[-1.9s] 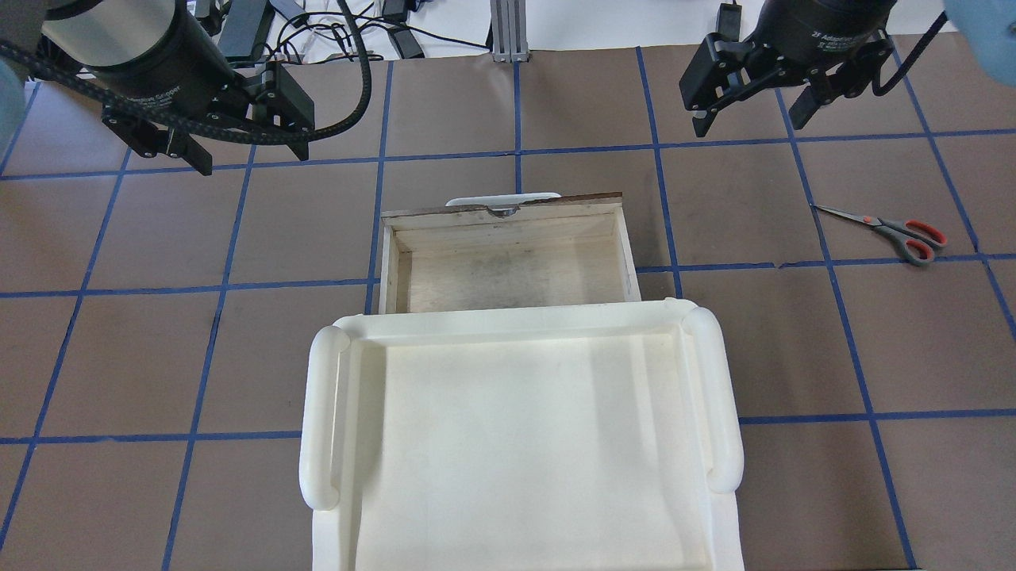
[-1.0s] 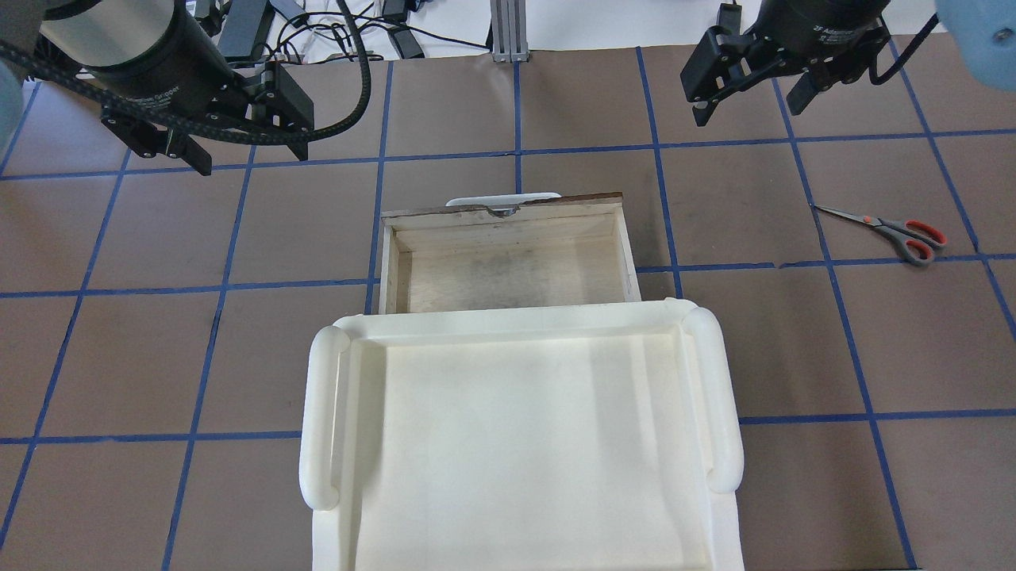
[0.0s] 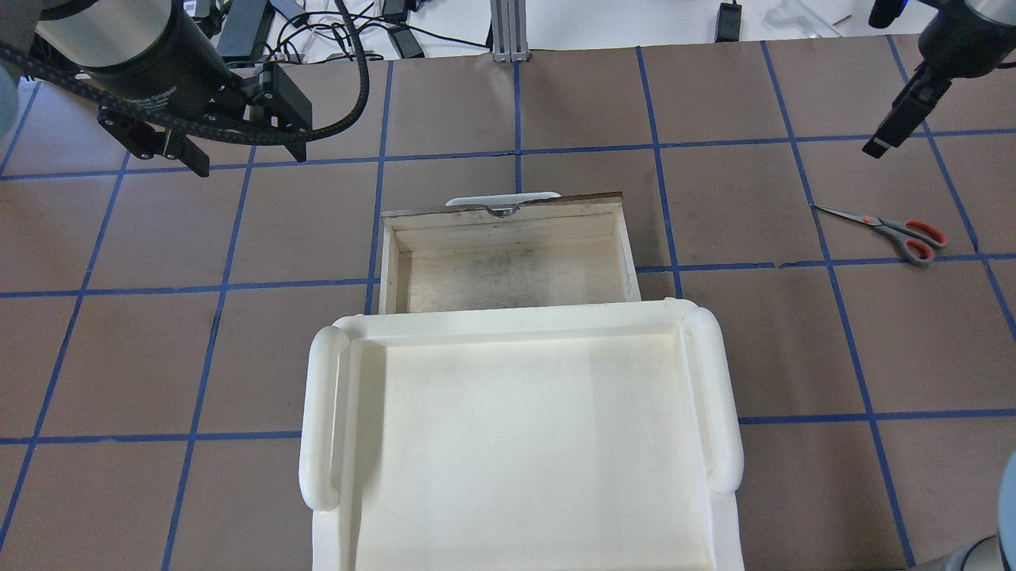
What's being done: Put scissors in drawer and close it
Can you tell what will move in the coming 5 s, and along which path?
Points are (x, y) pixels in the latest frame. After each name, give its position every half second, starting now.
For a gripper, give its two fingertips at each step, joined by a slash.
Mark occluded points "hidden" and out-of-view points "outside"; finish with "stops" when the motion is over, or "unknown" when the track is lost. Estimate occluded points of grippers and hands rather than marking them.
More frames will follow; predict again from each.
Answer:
scissors with orange and grey handles: (891, 232) (891, 232) (891, 232) (891, 232) (891, 232) (892, 230) (892, 230) (908, 200) (850, 182) (766, 170) (679, 171)
robot's right gripper: (874, 149)/(904, 106) (916, 181)/(923, 134) (899, 207)/(899, 161) (885, 231)/(880, 186) (891, 244)/(890, 202) (891, 235)/(892, 210) (889, 231)/(890, 215) (905, 204)/(906, 187) (881, 145)/(881, 125) (789, 149)/(786, 127) (662, 180)/(659, 158)

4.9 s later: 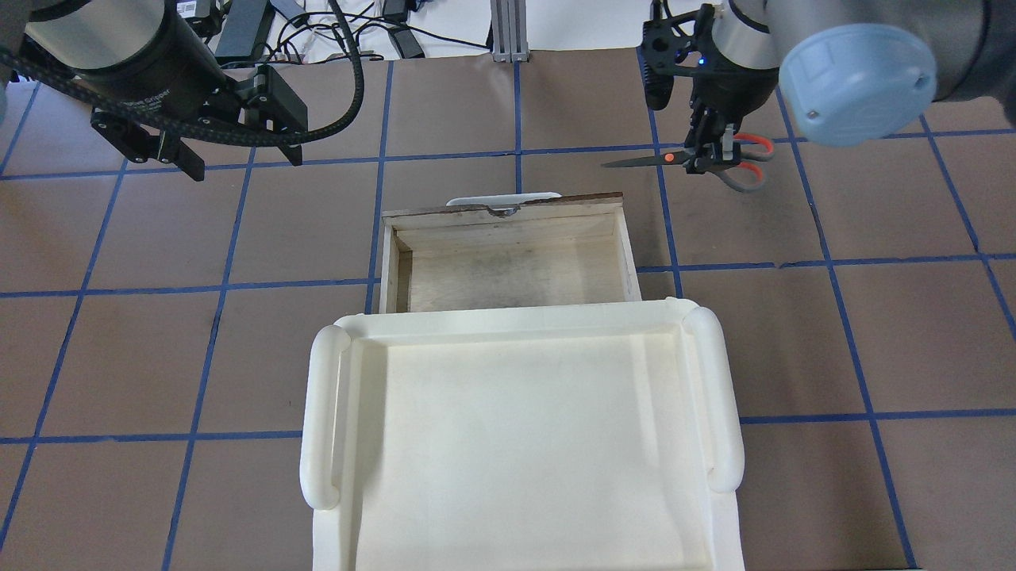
scissors with orange and grey handles: (703, 160) (605, 204) (537, 241) (533, 261) (526, 274) (523, 281) stops
robot's right gripper: (694, 170)/(692, 148) (579, 217)/(576, 194) (533, 249)/(533, 227) (535, 268)/(535, 247) (522, 283)/(522, 262) (519, 292)/(520, 271) (518, 296)/(520, 274) (514, 292)/(518, 238) (562, 226)/(573, 162) (653, 174)/(690, 117) (657, 150)/(726, 117)

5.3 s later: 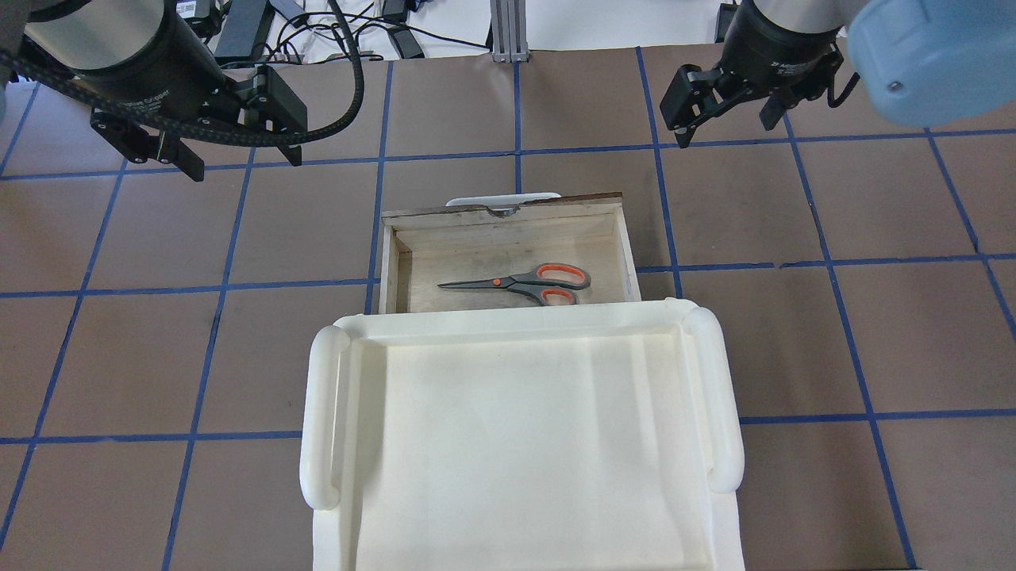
robot's right gripper: (685, 139)/(764, 124) (715, 127)/(801, 130) (692, 136)/(779, 138) (696, 154)/(785, 153) (686, 154)/(775, 153) stops

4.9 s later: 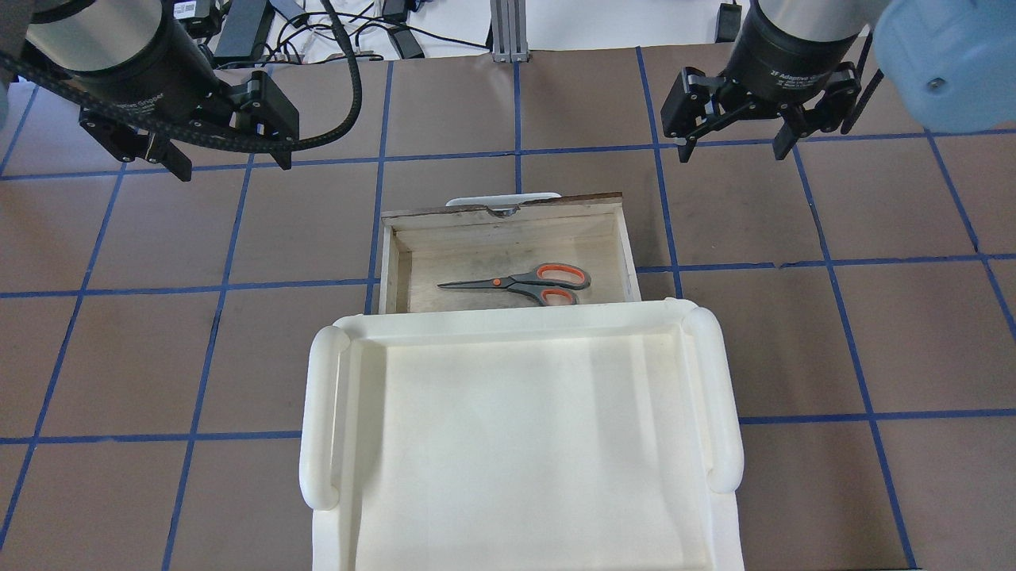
robot's left gripper: (193, 173)/(285, 162) (193, 173)/(284, 162) (193, 173)/(284, 162) (191, 171)/(282, 160) (211, 173)/(297, 165) (305, 161)/(378, 150) (413, 151)/(474, 136) (470, 164)/(525, 147) (478, 187)/(531, 175) (478, 213)/(532, 205) (478, 231)/(533, 225)

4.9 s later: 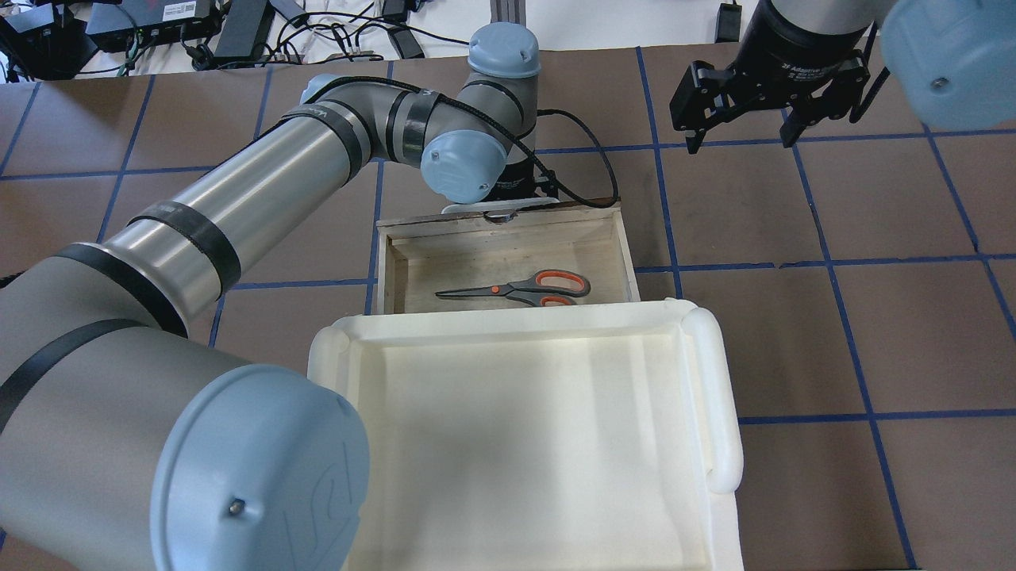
wooden drawer with white handle: (505, 273) (508, 286) (509, 307) (509, 335) (512, 363) hidden (513, 390) hidden hidden hidden hidden
robot's left gripper: (478, 229)/(532, 223) (485, 234)/(541, 227) (483, 254)/(542, 247) (476, 276)/(536, 268) (479, 294)/(542, 283) (486, 307)/(549, 294) (480, 318)/(545, 305) (488, 286)/(552, 270) (475, 205)/(547, 191) (434, 187)/(518, 176) (382, 186)/(470, 173)

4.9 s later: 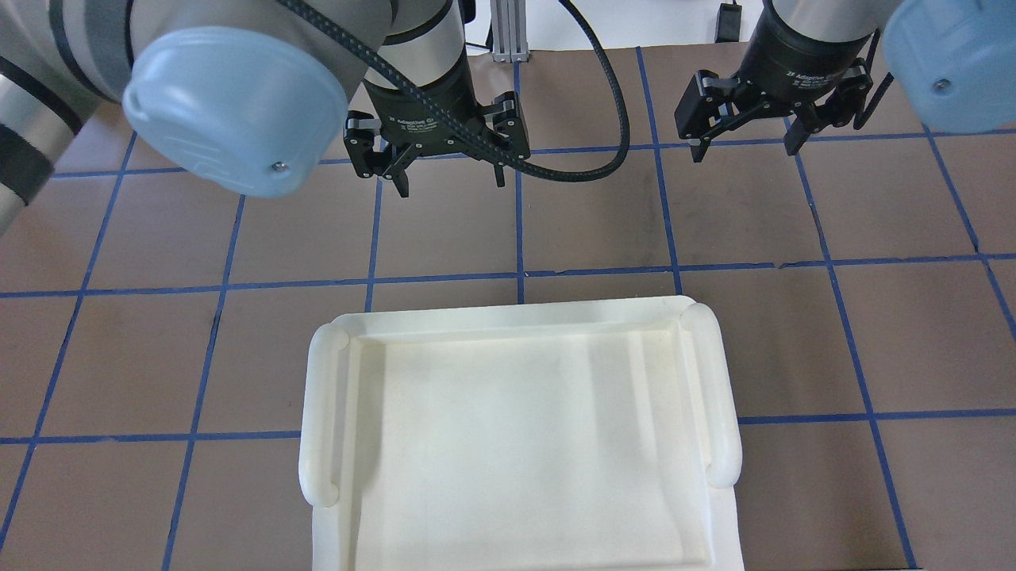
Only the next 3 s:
robot's left gripper: (404, 189)/(491, 179) (281, 154)/(370, 134) (215, 170)/(309, 157) (227, 200)/(319, 188) (230, 185)/(320, 175) stops
robot's right gripper: (699, 155)/(785, 149) (698, 174)/(784, 168) (698, 159)/(787, 151) (697, 140)/(786, 132) stops

